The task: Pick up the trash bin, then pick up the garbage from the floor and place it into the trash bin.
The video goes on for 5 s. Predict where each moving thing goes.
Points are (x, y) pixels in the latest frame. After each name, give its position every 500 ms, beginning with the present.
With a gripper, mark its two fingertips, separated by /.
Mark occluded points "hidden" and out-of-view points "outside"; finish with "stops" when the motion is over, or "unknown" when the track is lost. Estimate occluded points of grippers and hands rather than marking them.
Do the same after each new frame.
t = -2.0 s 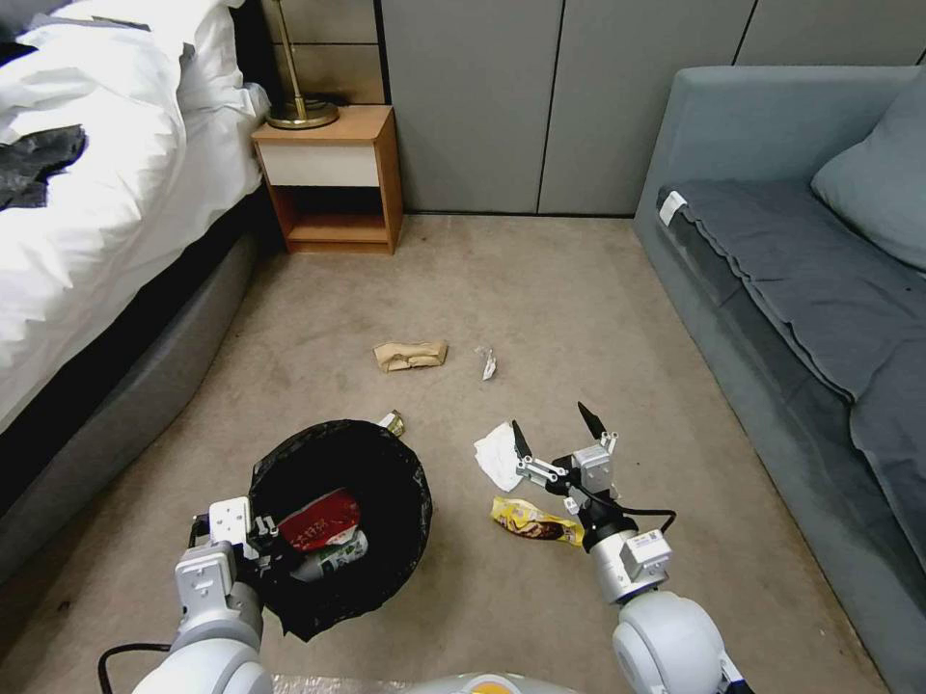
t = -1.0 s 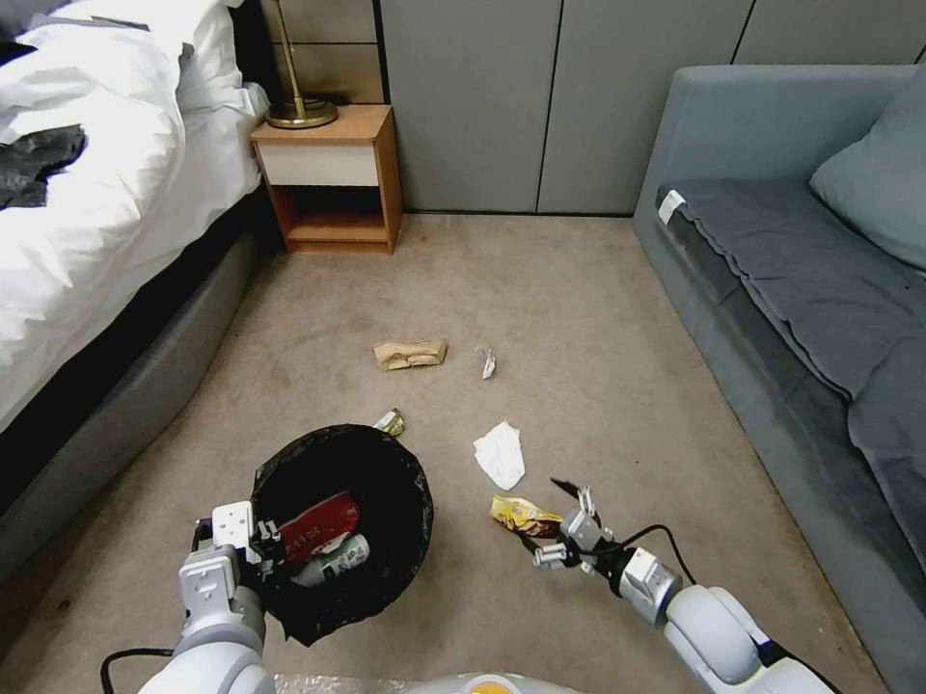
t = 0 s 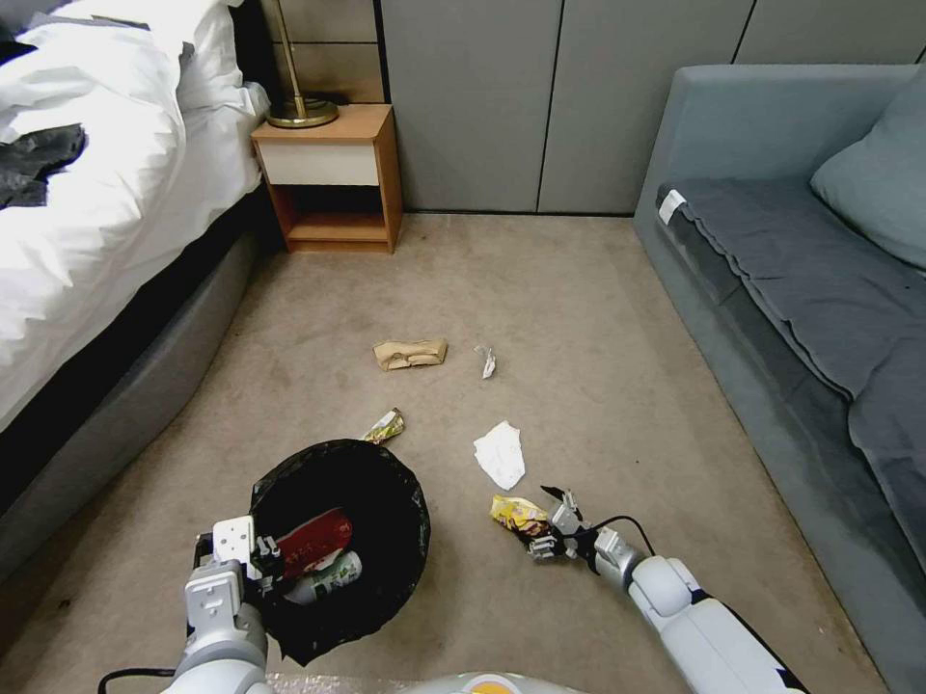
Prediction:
robot's right gripper: (542, 487)/(514, 527) (533, 503)/(514, 527) (528, 512)/(527, 513) (529, 510)/(528, 510) (526, 499)/(526, 500) (520, 505)/(503, 528) (533, 510)/(504, 554) (540, 506)/(511, 546) (537, 505)/(510, 543) (529, 514)/(516, 532) (529, 519)/(529, 520)

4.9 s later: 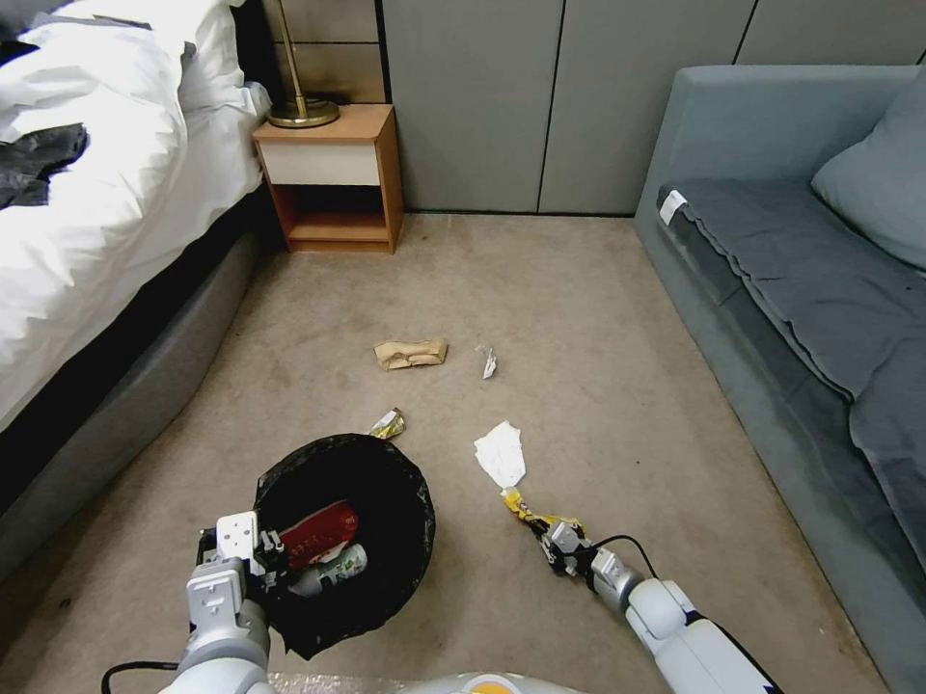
black-lined trash bin: (344, 541) (350, 542) (364, 548) (380, 552) (385, 550) (382, 549) (377, 549) (370, 544) (366, 538) stops
yellow snack wrapper: (540, 516) (526, 480) (473, 422) (405, 489) (379, 492) (371, 509) (367, 529) (361, 535) (357, 529) stops
white tissue: (499, 455) (499, 455) (499, 455) (499, 455) (499, 455) (499, 455) (499, 455) (499, 455) (499, 455) (501, 468) (502, 482)
robot's left gripper: (259, 514)/(260, 514) (264, 514)/(264, 514) (283, 517)/(283, 517) (302, 518)/(302, 518) (305, 516)/(305, 516) (306, 515)/(306, 515) (303, 516)/(304, 516) (289, 511)/(289, 511) (282, 506)/(282, 506) stops
robot's right gripper: (529, 521)/(529, 521) (519, 477)/(519, 477) (432, 432)/(432, 433) (390, 499)/(389, 500) (369, 495)/(363, 504) (383, 490)/(352, 539) (416, 483)/(370, 555) (526, 383)/(453, 416) (576, 424)/(509, 442) (576, 422)/(511, 440) (565, 424)/(501, 444)

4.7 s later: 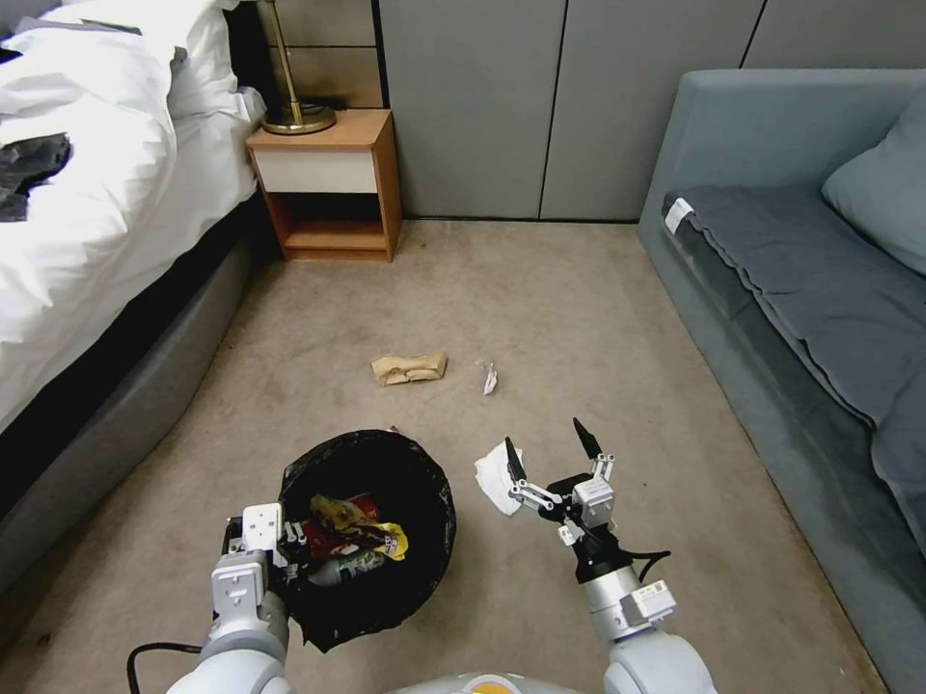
white tissue: (502, 477) (501, 486) (501, 493) (501, 493) (501, 493) (501, 493) (506, 491) (512, 489) (499, 422) (380, 438) (367, 483)
robot's left gripper: (284, 504)/(285, 504) (281, 506)/(281, 506) (280, 508)/(281, 507) (274, 519)/(275, 519) (280, 526)/(280, 526) (279, 528)/(279, 528) (280, 527)/(280, 527) (281, 523)/(282, 523) (283, 521)/(284, 521) stops
robot's right gripper: (573, 422)/(508, 441) (558, 424)/(494, 447) (538, 433)/(481, 457) (536, 463)/(491, 481) (542, 477)/(500, 494) (526, 484)/(492, 499) (514, 492)/(496, 500) (516, 489)/(515, 489) (491, 409)/(491, 409) (374, 453)/(374, 453) (360, 507)/(360, 507)

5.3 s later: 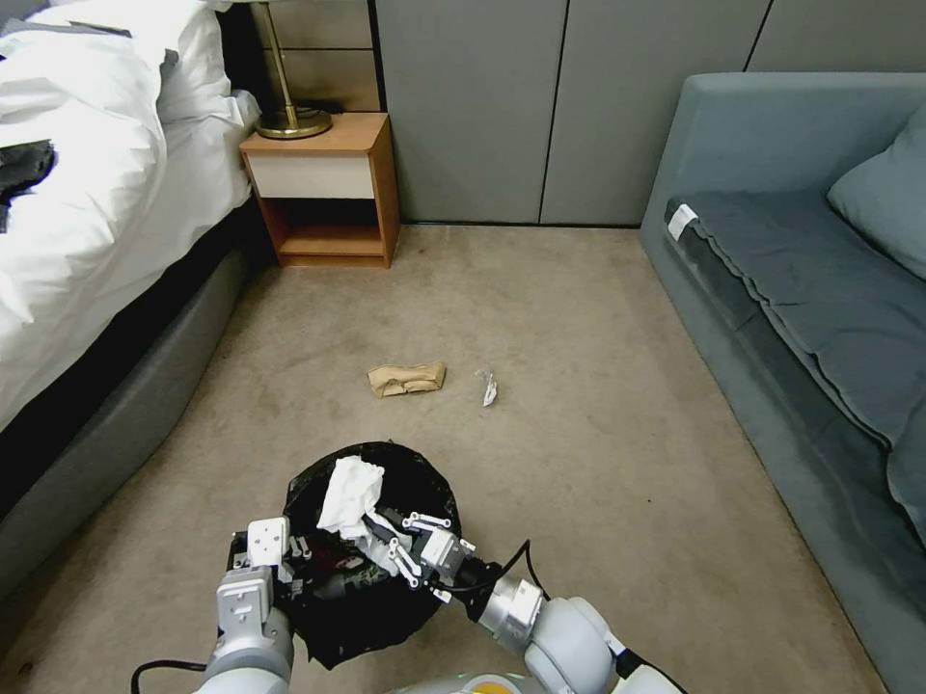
black-lined trash bin: (372, 551) (372, 549) (373, 551) (370, 547) (369, 536) (368, 532) (368, 531) (368, 530) (366, 530) stops
yellow snack wrapper: (363, 541) (365, 539) (366, 538) (362, 535) (363, 525) stops
white tissue: (359, 510) (370, 534) (368, 573) (362, 570) (363, 558) (362, 555) (362, 554) (362, 552) (362, 552) (356, 556) (357, 558)
small clear plastic wrapper: (489, 387) (489, 387) (489, 387) (489, 387) (489, 387) (489, 397) (490, 437) (491, 484) (492, 516) stops
crumpled brown paper bag: (407, 379) (407, 379) (407, 379) (407, 379) (407, 379) (405, 387) (400, 425) hidden hidden hidden hidden
robot's left gripper: (289, 518)/(289, 518) (290, 517)/(290, 517) (292, 517)/(292, 517) (287, 513)/(287, 513) (286, 501)/(286, 501) (284, 503)/(285, 503) (284, 502)/(285, 502) (285, 499)/(285, 499) (284, 500)/(285, 500) stops
robot's right gripper: (369, 505)/(360, 518) (390, 483)/(355, 532) (404, 476)/(356, 544) (498, 373)/(428, 412) (577, 420)/(508, 440) (580, 415)/(512, 435) (582, 412)/(514, 431) (570, 402)/(502, 425) (558, 399)/(491, 425) (543, 445)/(488, 464) (534, 483)/(485, 498)

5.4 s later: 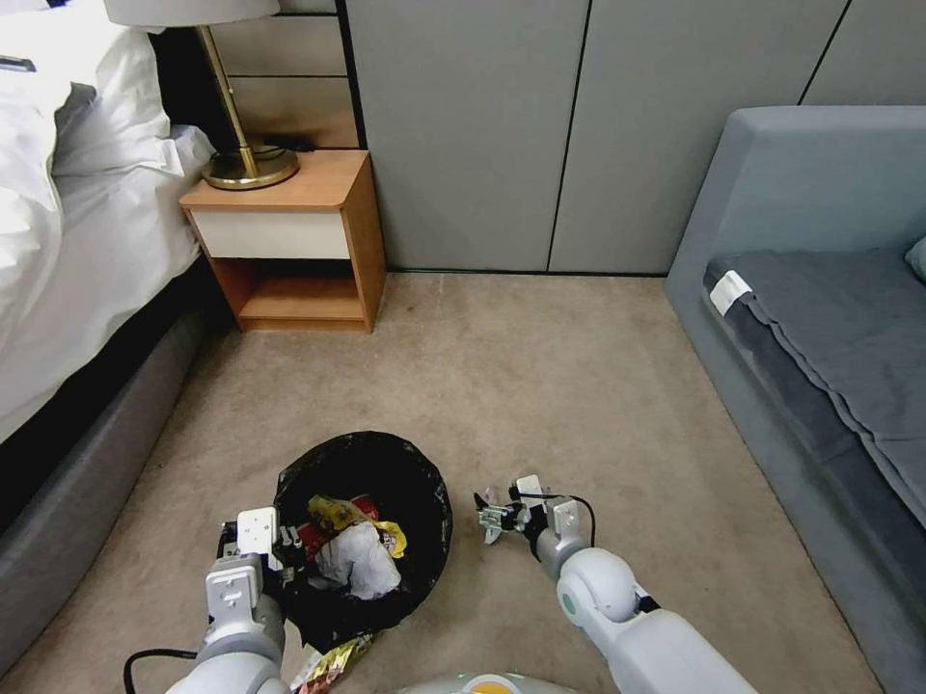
small clear plastic wrapper: (492, 516) (492, 516) (492, 516) (496, 498) (500, 479) (493, 466) (441, 474) (388, 482) (372, 493) (378, 505) (385, 516)
robot's right gripper: (521, 481)/(475, 495) (511, 486)/(468, 498) (514, 501)/(477, 513) (505, 509)/(490, 513) (502, 507)/(502, 507) (498, 408)/(498, 408) (390, 414)/(390, 414) (364, 486)/(364, 487) (381, 472)/(356, 505) (398, 459)/(350, 525) (464, 352)/(395, 403)

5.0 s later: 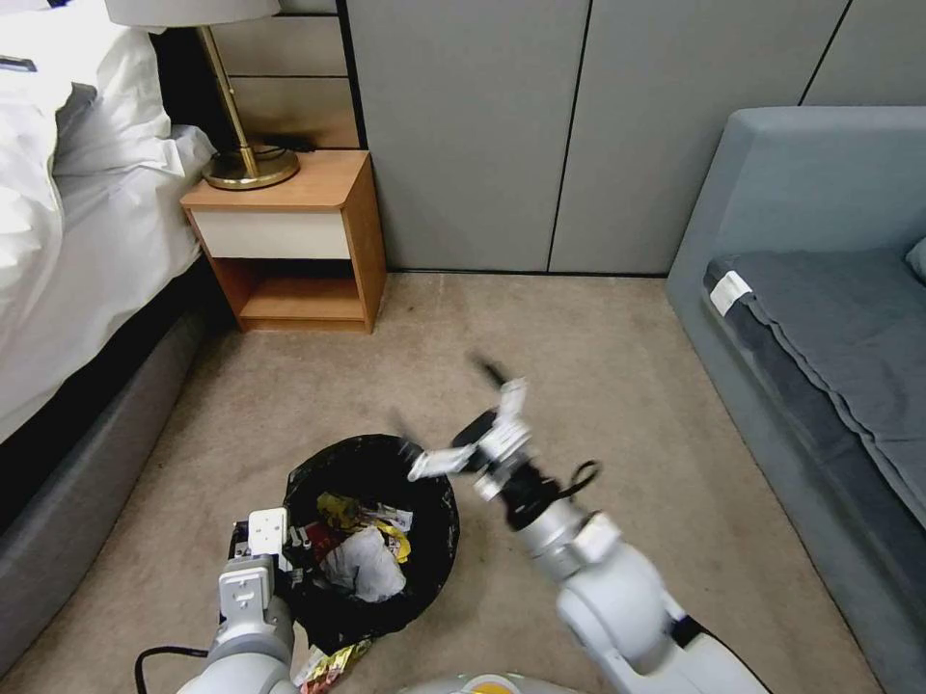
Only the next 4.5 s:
crumpled brown paper bag: hidden hidden (415, 493) (450, 493) (509, 493) (533, 494) stops
robot's right gripper: (464, 352)/(395, 403) (570, 397)/(499, 412) (568, 400)/(499, 415) (565, 402)/(497, 417) (559, 409)/(492, 425) (560, 407)/(494, 429) (556, 434)/(510, 469) (548, 463)/(514, 503) (543, 468)/(513, 507) (542, 477)/(512, 511)

